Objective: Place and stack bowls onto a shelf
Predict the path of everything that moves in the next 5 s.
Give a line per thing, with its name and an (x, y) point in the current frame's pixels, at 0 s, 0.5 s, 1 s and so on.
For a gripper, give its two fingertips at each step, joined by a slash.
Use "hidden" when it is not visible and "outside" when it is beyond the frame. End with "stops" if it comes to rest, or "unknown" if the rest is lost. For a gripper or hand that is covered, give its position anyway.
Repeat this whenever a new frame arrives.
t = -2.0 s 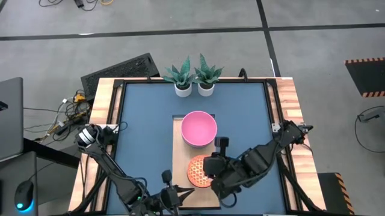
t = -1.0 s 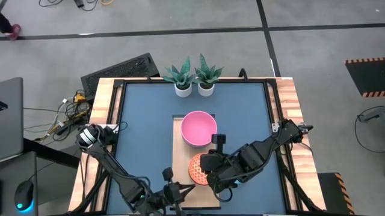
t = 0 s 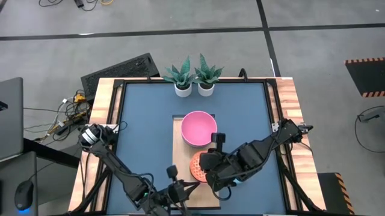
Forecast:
robot's left gripper: (200, 182)/(200, 182) (199, 183)/(199, 183) (196, 182)/(196, 182) (185, 174)/(185, 174) (179, 179)/(179, 179) (178, 177)/(178, 177) (178, 177)/(178, 177) (178, 177)/(178, 177) (161, 168)/(161, 168) (148, 164)/(148, 171) (148, 160)/(149, 167)
robot's right gripper: (203, 155)/(203, 154) (204, 154)/(204, 154) (214, 172)/(214, 172) (205, 191)/(205, 191) (204, 185)/(204, 185) (203, 184)/(204, 184) (204, 179)/(204, 179) (204, 180)/(204, 180) (237, 178)/(237, 176) (246, 165)/(251, 158) (240, 164)/(244, 157)

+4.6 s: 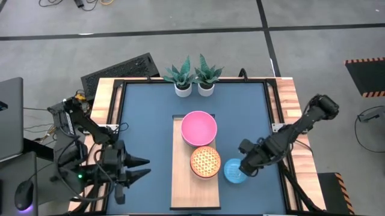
blue patterned bowl: (236, 171) (236, 170) (235, 170) (232, 162) (224, 152) (209, 164) (207, 161) (208, 162) (208, 163) stops
robot's right gripper: (246, 164)/(251, 157) (239, 164)/(243, 157) (240, 163)/(240, 162) (255, 149)/(256, 148) (230, 144)/(230, 143) (215, 153)/(215, 152) (214, 151)/(214, 150) (214, 151)/(215, 150) (215, 155)/(216, 153) (214, 155)/(215, 153) (211, 157)/(214, 151)

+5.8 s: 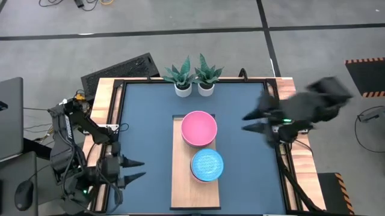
robot's left gripper: (144, 165)/(145, 172) (140, 165)/(139, 173) (135, 198)/(126, 205) (124, 164)/(116, 169) (124, 155)/(117, 159) (135, 155)/(130, 159) (125, 155)/(119, 159) (139, 156)/(135, 160) (139, 159)/(134, 164) stops
robot's right gripper: (241, 130)/(241, 121) (263, 123)/(265, 114) (252, 155)/(251, 148) (255, 149)/(248, 143) (265, 131)/(259, 124) (251, 142)/(247, 135) (249, 143)/(246, 136) (242, 144)/(241, 137) stops

